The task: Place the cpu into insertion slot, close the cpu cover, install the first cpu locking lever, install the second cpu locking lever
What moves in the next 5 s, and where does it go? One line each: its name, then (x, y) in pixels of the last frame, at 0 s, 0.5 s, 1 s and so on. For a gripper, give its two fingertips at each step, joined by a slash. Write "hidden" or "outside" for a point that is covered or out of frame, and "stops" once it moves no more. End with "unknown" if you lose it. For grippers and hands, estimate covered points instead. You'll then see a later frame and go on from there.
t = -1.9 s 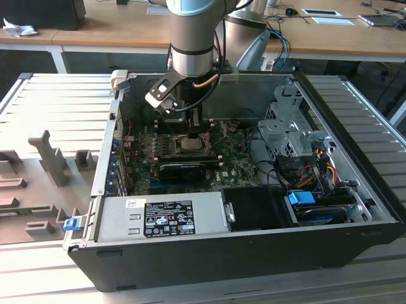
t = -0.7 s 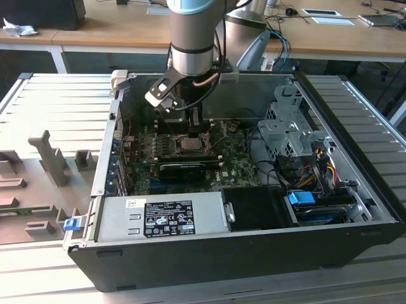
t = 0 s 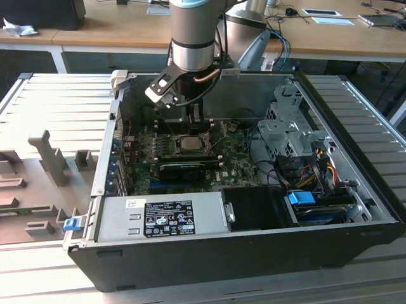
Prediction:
gripper: (195, 140)/(195, 140) (197, 139)/(197, 139) (197, 138)/(197, 137) (201, 137)/(201, 137) (205, 136)/(205, 136) (209, 136)/(209, 136) (213, 136)/(213, 136) (217, 136)/(217, 136) (221, 135)/(221, 135) (223, 133)/(223, 133) (230, 131)/(230, 131)

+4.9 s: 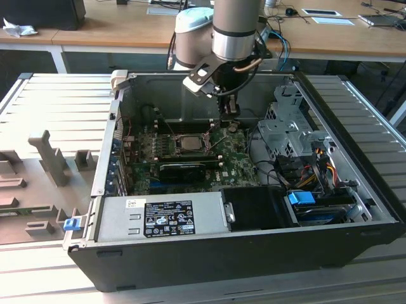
gripper: (227, 131)/(226, 131) (236, 131)/(235, 131) (236, 134)/(236, 134) (235, 134)/(235, 134) (232, 134)/(232, 134) (231, 134)/(231, 134) (230, 134)/(230, 134) (228, 134)/(228, 134) stops

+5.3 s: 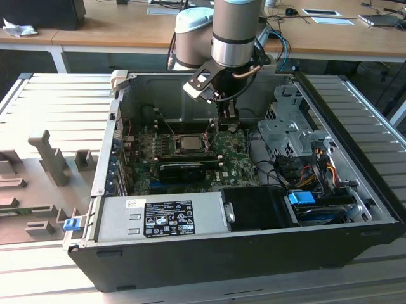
metal CPU socket cover: (212, 133) (211, 133) (211, 132) (211, 132) (210, 132) (209, 132) (208, 132) (207, 132) (202, 135) (197, 139) (192, 143)
gripper: (225, 135)/(224, 134) (224, 135)/(224, 134) (224, 135)/(223, 134) (223, 135)/(223, 134) (221, 135)/(221, 135) (220, 135)/(220, 135) (219, 135)/(219, 135) (217, 135)/(217, 135) (215, 135)/(214, 135) (212, 135)/(212, 135) (211, 136)/(211, 136)

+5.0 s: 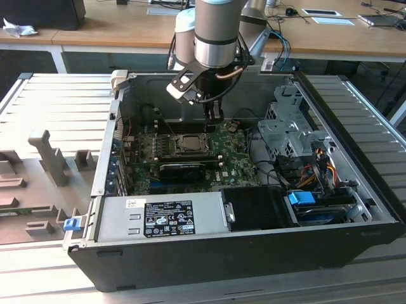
gripper: (211, 136)/(211, 136) (207, 139)/(207, 139) (199, 140)/(199, 140) (197, 140)/(197, 140) (193, 140)/(193, 140) (190, 140)/(190, 140) (190, 140)/(190, 140) (190, 137)/(190, 137) (190, 135)/(190, 135) (191, 129)/(191, 129) (191, 124)/(191, 124)

